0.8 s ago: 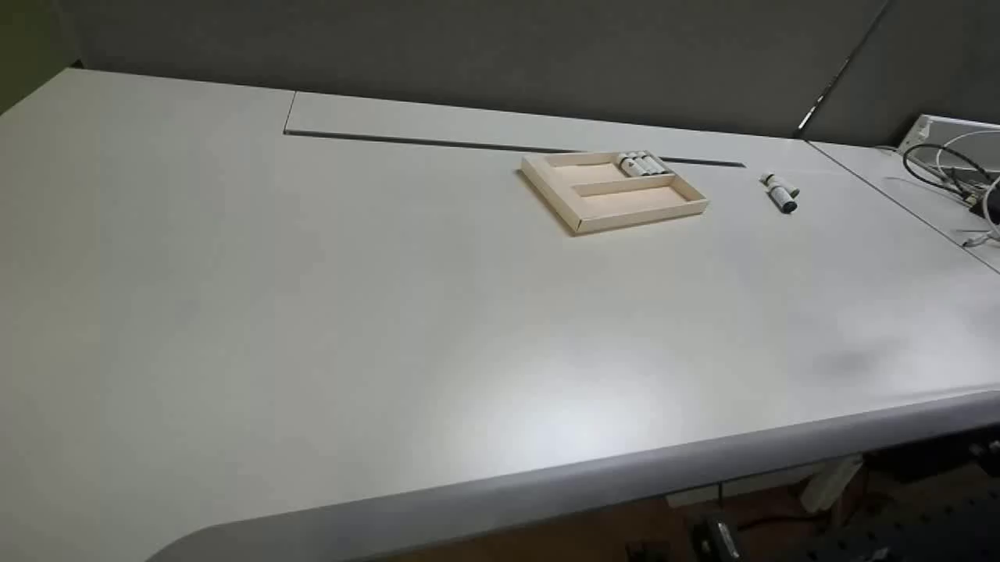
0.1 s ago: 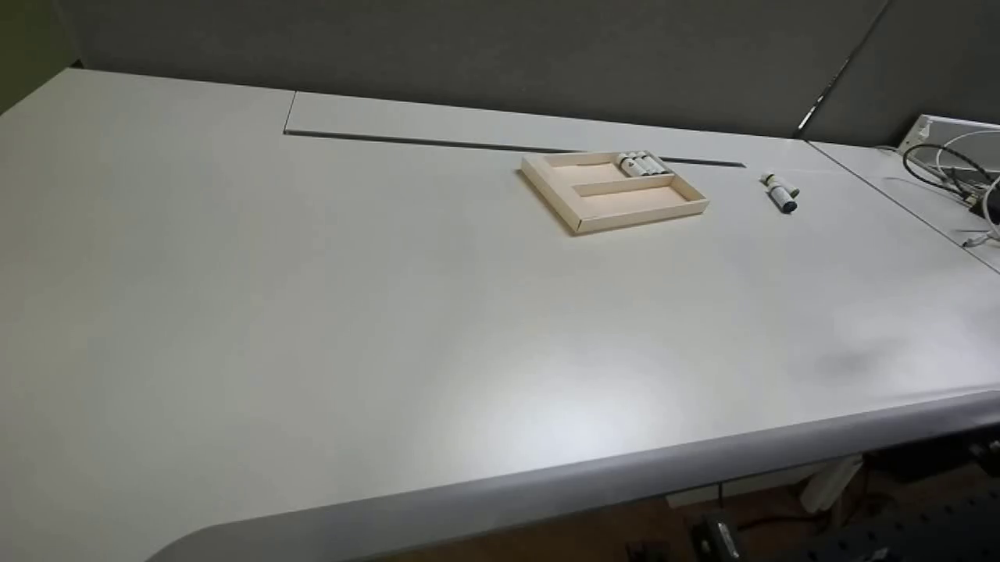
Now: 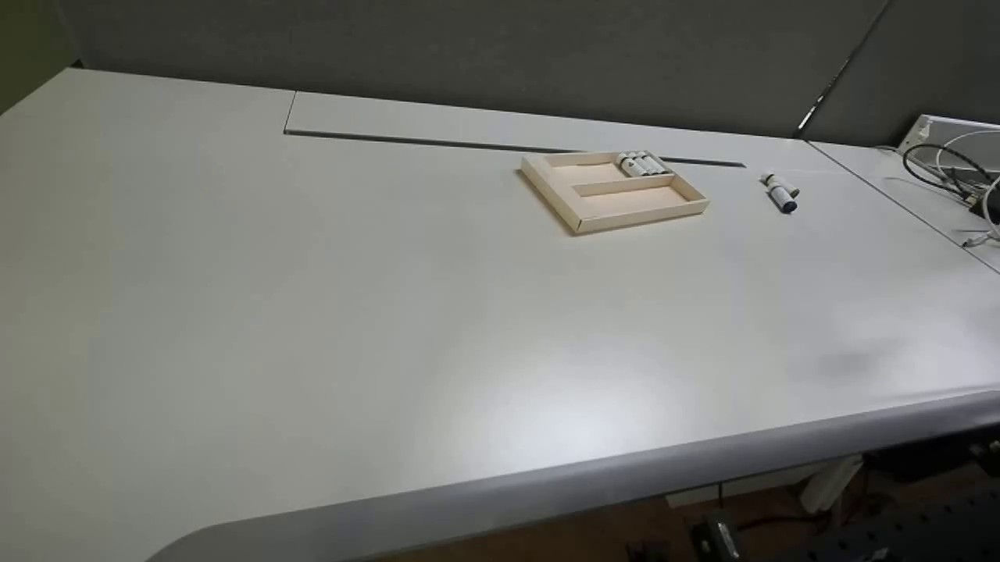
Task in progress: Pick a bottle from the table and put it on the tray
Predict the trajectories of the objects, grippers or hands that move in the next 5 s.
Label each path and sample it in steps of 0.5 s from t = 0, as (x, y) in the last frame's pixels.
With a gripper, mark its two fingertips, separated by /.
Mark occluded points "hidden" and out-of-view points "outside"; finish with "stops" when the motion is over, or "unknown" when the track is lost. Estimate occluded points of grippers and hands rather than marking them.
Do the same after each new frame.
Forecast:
gripper: outside outside outside outside outside/(988, 17) (894, 113)/(842, 100) (838, 150)/(792, 138) (835, 183)/(790, 171) (831, 191)/(787, 179) (819, 204)/(775, 193) (791, 205)/(769, 199)

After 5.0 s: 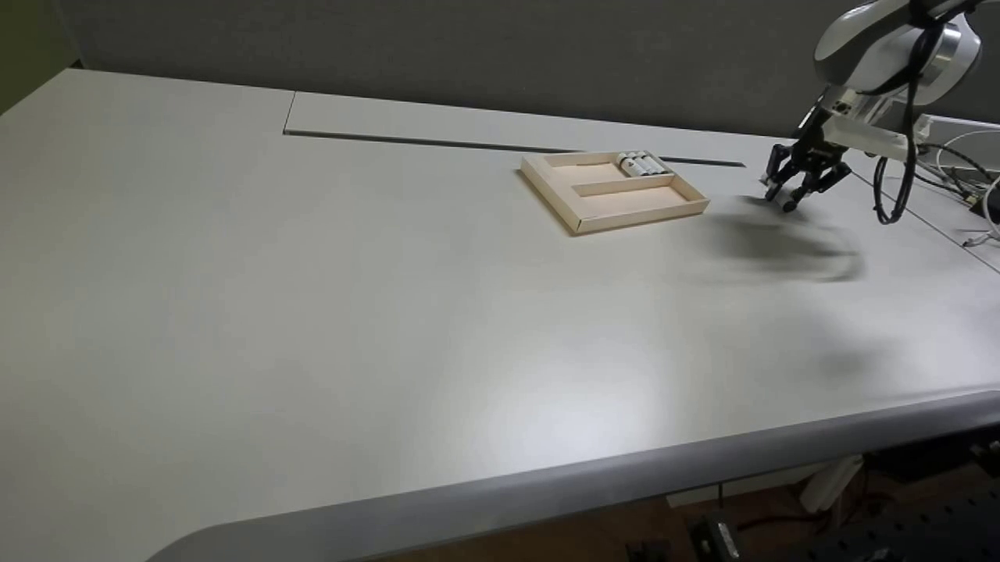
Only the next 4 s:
white bottle with black cap: (781, 198) (771, 191) (739, 145) (710, 163) (700, 178) (699, 190) (688, 186) (679, 185) (674, 187)
gripper: (791, 205)/(769, 199) (780, 200)/(768, 196) (744, 150)/(733, 145) (705, 162)/(695, 157) (707, 185)/(697, 179) (705, 196)/(695, 190) (691, 193)/(681, 188) (682, 187)/(672, 183) (684, 188)/(665, 179)

